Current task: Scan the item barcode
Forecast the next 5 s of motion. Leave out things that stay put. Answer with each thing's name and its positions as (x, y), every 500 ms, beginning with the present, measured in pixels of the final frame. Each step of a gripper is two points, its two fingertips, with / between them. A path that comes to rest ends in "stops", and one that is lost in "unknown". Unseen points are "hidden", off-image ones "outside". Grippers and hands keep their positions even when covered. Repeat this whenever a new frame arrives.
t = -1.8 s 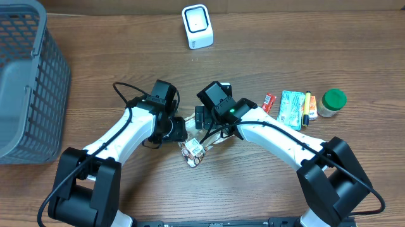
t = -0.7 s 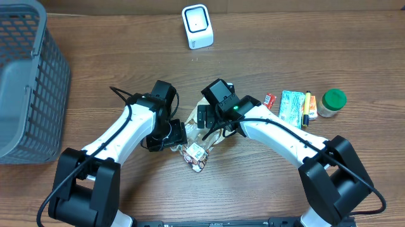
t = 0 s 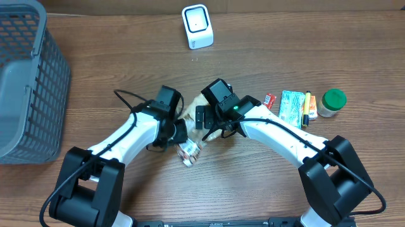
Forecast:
beige snack pouch with clear window: (199, 128) (188, 114) (192, 117) (195, 119) (197, 118) (200, 117) (198, 118) (193, 119) (186, 119) (179, 119) (174, 120)
robot's left gripper: (173, 139)/(182, 137) (163, 120)/(175, 122) (167, 121)/(181, 126) (167, 122)/(181, 126) (165, 119)/(182, 123) (160, 123)/(182, 121) (169, 128)/(178, 126) (170, 128)/(178, 126) (167, 128)/(175, 126) (165, 127)/(174, 125) (145, 94)/(161, 89)
robot's right gripper: (199, 120)/(227, 120) (194, 119)/(221, 115) (194, 110)/(219, 102) (199, 121)/(211, 117) (202, 125)/(207, 124) (213, 115)/(216, 116) (205, 117)/(221, 118) (203, 121)/(217, 122) (191, 121)/(199, 122) (194, 122)/(198, 123) (193, 123)/(196, 123)

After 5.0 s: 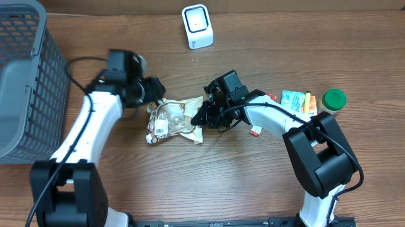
beige snack pouch with clear window: (174, 120) (172, 116) (177, 62) (197, 34) (217, 7) (216, 2) (217, 3) (228, 4) (221, 8) (201, 13) (197, 17)
robot's left gripper: (145, 94)/(161, 89) (100, 94)/(126, 80) stops
robot's right gripper: (193, 123)/(196, 123) (192, 119)/(194, 120) (200, 59)/(202, 59) outside outside (210, 2)/(212, 0) (213, 6)/(214, 5) (230, 1)/(231, 0) (221, 13)/(222, 12) (200, 20)/(201, 19) (198, 26)/(199, 25)

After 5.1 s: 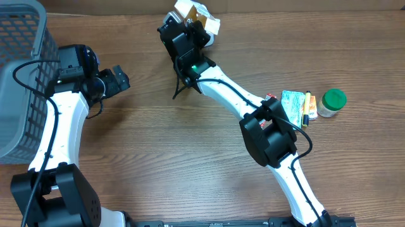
beige snack pouch with clear window: (197, 17) (217, 13) (233, 77) (239, 102) stops
robot's right gripper: (200, 27)/(201, 25) (233, 44)/(235, 42) (247, 82)/(273, 68) (254, 80)/(281, 67) (254, 80)/(281, 68) (264, 56)/(298, 41) (333, 83)/(395, 62) (357, 191)/outside (300, 127)/(342, 114) (290, 124)/(320, 123) (287, 127)/(320, 125)

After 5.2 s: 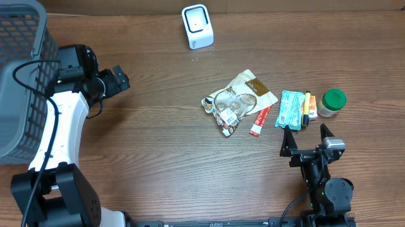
robot's left gripper: (100, 95)/(126, 80) (100, 95)/(126, 80) (95, 92)/(123, 77) (56, 86)/(95, 73) (86, 136)/(120, 126) (68, 126)/(110, 128) (90, 127)/(123, 123) (97, 137)/(130, 131) stops

